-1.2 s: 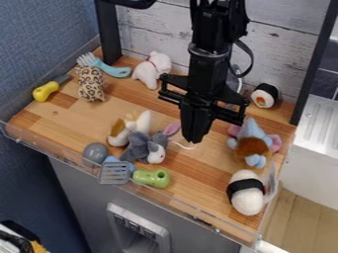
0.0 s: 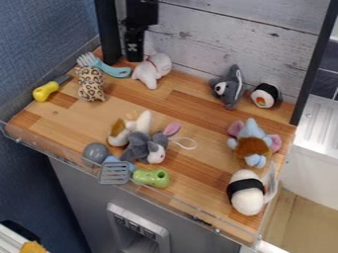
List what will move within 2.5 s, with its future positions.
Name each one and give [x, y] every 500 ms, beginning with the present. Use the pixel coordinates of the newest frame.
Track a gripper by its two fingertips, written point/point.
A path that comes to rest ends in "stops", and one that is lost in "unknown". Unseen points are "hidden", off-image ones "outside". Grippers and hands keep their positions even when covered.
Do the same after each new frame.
leopard-print plush toy: [91, 83] [91, 83] [91, 83] [92, 83] [92, 80] [92, 77]
black robot gripper: [137, 55]/[135, 61] [124, 65]/[123, 73] [112, 76]/[111, 84] [103, 86]/[102, 95] [110, 83]/[110, 90] [117, 78]/[117, 85]

